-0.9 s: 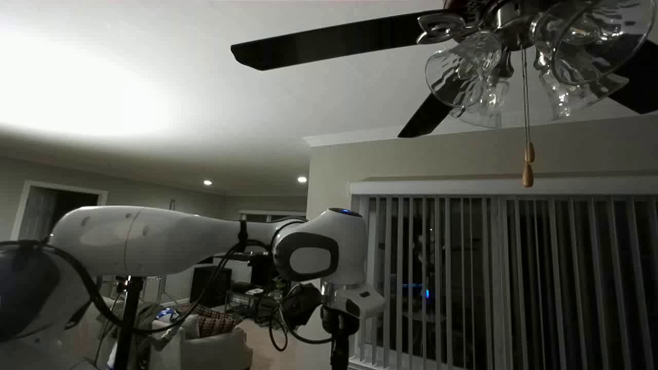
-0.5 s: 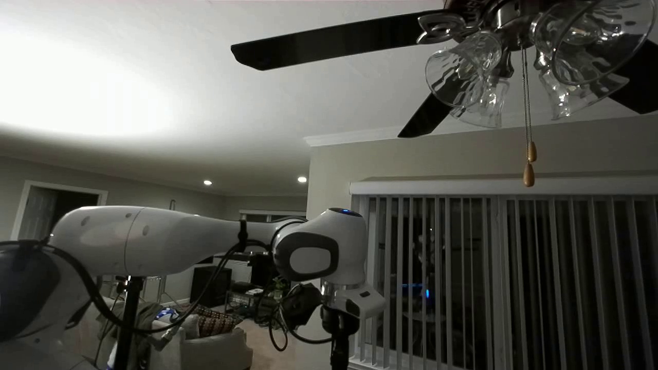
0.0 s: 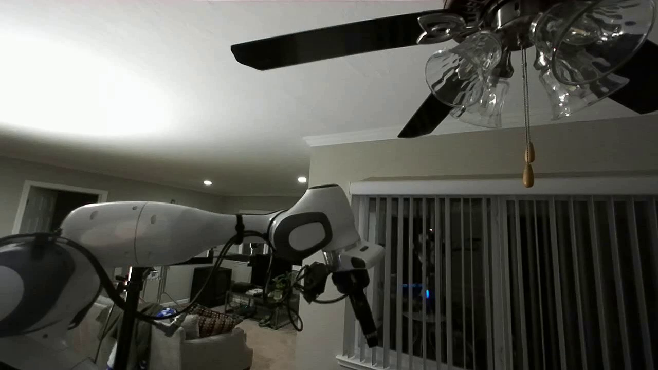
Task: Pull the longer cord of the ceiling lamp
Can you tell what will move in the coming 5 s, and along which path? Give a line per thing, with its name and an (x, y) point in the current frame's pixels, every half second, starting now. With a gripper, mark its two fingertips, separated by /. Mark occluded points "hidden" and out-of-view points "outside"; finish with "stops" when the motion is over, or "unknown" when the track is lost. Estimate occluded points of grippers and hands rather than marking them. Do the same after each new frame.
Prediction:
gripper: (373, 345)/(365, 323) (409, 284)/(394, 275) (435, 217)/(423, 219) (435, 215)/(423, 217) (446, 200)/(436, 204) (488, 190)/(480, 198) (509, 178)/(501, 187) (539, 167)/(531, 177) (555, 173)/(551, 177) (553, 173)/(552, 174) (555, 183)/(554, 184)

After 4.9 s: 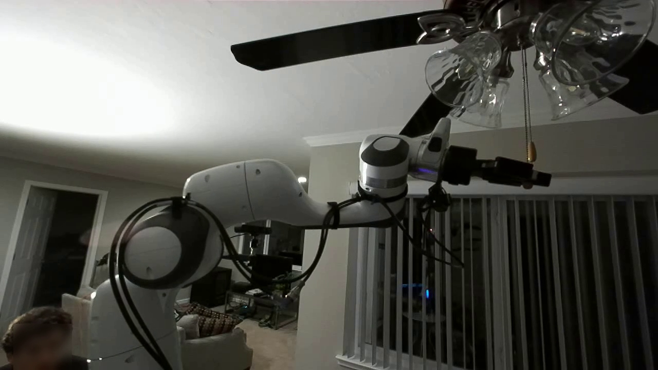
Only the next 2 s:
longer pull cord with wooden knob: (526, 127) (527, 130) (536, 124) (546, 114) (528, 120)
gripper: (554, 179)/(552, 180) (556, 185)/(555, 186) (557, 188)/(552, 190) (556, 193)/(545, 198) (565, 236)/(551, 244)

